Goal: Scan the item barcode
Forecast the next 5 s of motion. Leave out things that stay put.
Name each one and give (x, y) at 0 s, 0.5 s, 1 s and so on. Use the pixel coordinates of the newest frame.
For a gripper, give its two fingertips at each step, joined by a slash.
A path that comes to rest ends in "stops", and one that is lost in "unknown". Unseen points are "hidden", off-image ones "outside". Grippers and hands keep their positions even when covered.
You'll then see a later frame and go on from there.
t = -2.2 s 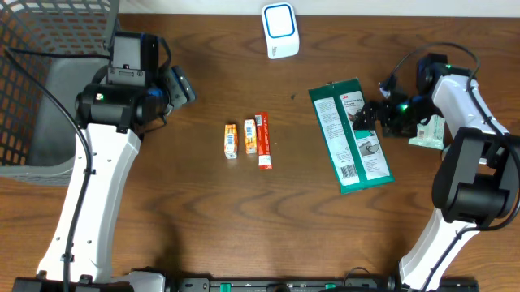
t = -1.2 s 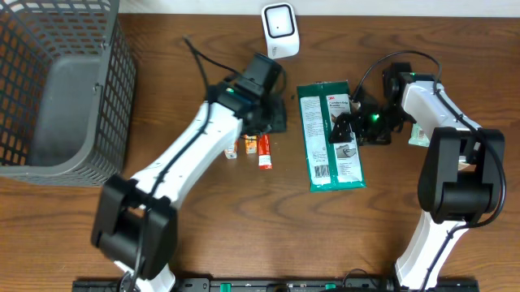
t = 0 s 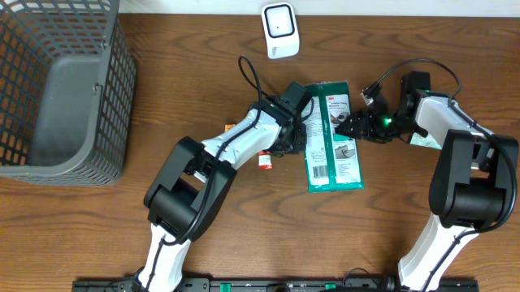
green and white 3M packet: (331, 136) (321, 141) (317, 145) (318, 147) (319, 147) (321, 148) (338, 131) (355, 111) (353, 94) (310, 78) (286, 50)
robot's left gripper: (290, 148)/(296, 148) (290, 149)/(297, 149) (291, 149)/(297, 148) (291, 148)/(298, 148) (291, 148)/(298, 148) (292, 148)/(298, 147) (268, 103)/(291, 101) (182, 101)/(212, 86) (156, 102)/(185, 83) (149, 99)/(181, 85) (147, 99)/(180, 85)
robot's right gripper: (338, 131)/(354, 135) (333, 138)/(345, 143) (327, 147)/(337, 153) (325, 152)/(330, 155) (315, 154)/(319, 156) (319, 156)/(319, 156) (335, 148)/(335, 148) (345, 127)/(345, 127) (348, 122)/(348, 122) (324, 111)/(324, 111) (320, 85)/(320, 85)

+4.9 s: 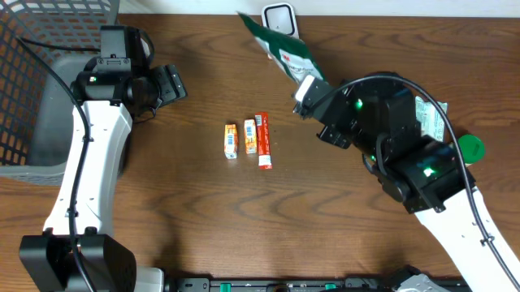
green and white 3M packet: (290, 58) (268, 15) (236, 8) (238, 11) (240, 18) (244, 32) (245, 35) (269, 43) (308, 58) (347, 72) (376, 112)
robot's right gripper: (319, 93)/(319, 93) (306, 45)/(306, 45) (277, 33)/(277, 33) (260, 15)/(260, 15) (255, 20)/(255, 20) (257, 36)/(257, 36) (258, 40)/(258, 40) (258, 40)/(258, 40) (276, 24)/(276, 24) (345, 85)/(345, 85) (378, 126)/(378, 126)

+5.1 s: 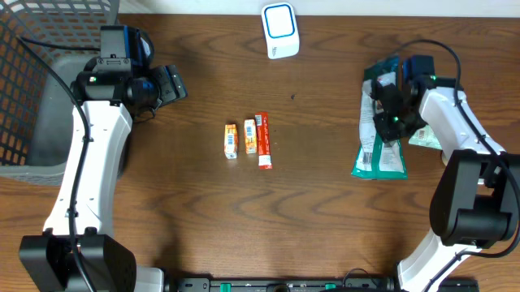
green and white 3M packet: (381, 122) (374, 129) (374, 129) (374, 129) (389, 131) stops
robot's right gripper: (382, 132)/(383, 132) (374, 140)/(408, 129) (346, 126)/(376, 121) (332, 122)/(337, 121) (353, 130)/(360, 129) (332, 130)/(357, 126) (280, 130)/(299, 127) (253, 144)/(276, 137) (254, 146)/(279, 137) (260, 132)/(288, 124) (265, 136)/(283, 132)

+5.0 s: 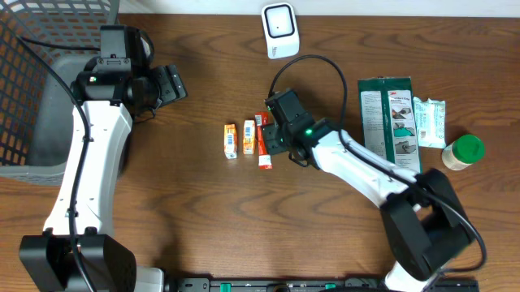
red stick sachet: (263, 140) (263, 140) (263, 140) (263, 140) (263, 140) (263, 140) (263, 140) (264, 140) (267, 140) (278, 135) (296, 125)
robot's right gripper: (265, 136)/(283, 132) (265, 141)/(282, 138) (265, 142)/(281, 141) (288, 135)/(305, 135) (276, 139)/(285, 138) (264, 143)/(277, 141) (261, 143)/(276, 142) (263, 143)/(277, 141) (258, 148)/(273, 146) (271, 144)/(285, 142) (295, 136)/(308, 135)

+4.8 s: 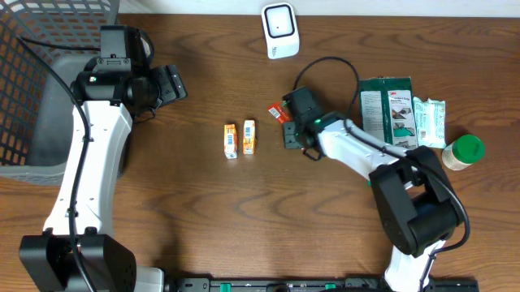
red stick sachet: (293, 127) (302, 123) (299, 114) (295, 104) (289, 93) (279, 84) (269, 74) (268, 70) (268, 67) stops
robot's left gripper: (147, 99)/(180, 85) (147, 99)/(180, 85) (147, 99)/(180, 85) (149, 100)/(181, 86) (221, 98)/(248, 90) (260, 82)/(285, 83) (263, 75)/(281, 75) (265, 73)/(281, 71) (273, 71)/(280, 70) stops
robot's right gripper: (290, 136)/(304, 135) (307, 134)/(307, 134) (301, 122)/(301, 122) (297, 119)/(297, 119) (294, 109)/(294, 109) (278, 98)/(278, 98) (270, 92)/(270, 92) (269, 86)/(269, 86) (271, 83)/(271, 83) (268, 82)/(273, 84) (266, 100)/(271, 102)

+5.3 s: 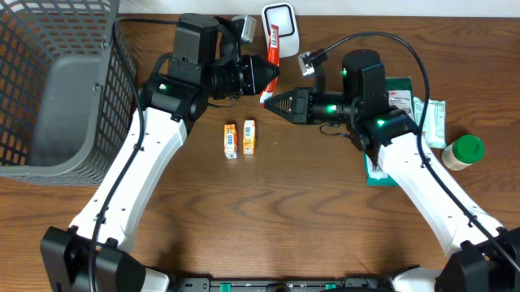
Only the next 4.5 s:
red stick sachet: (271, 65) (272, 63) (272, 60) (269, 59) hidden hidden hidden hidden (263, 28) (263, 26)
robot's left gripper: (277, 70)/(278, 70) (277, 71)/(278, 71) (274, 72)/(281, 71) (276, 75)/(278, 75) (268, 83)/(270, 83) (221, 62)/(223, 63) (230, 39)/(232, 40) (251, 19)/(252, 21) (258, 28)/(259, 29) (257, 30)/(258, 31)
robot's right gripper: (265, 104)/(266, 104) (258, 100)/(268, 100) (263, 97)/(263, 97) (262, 94)/(263, 94) (275, 98)/(285, 99) (327, 120)/(342, 127) (350, 131)/(387, 139) stops

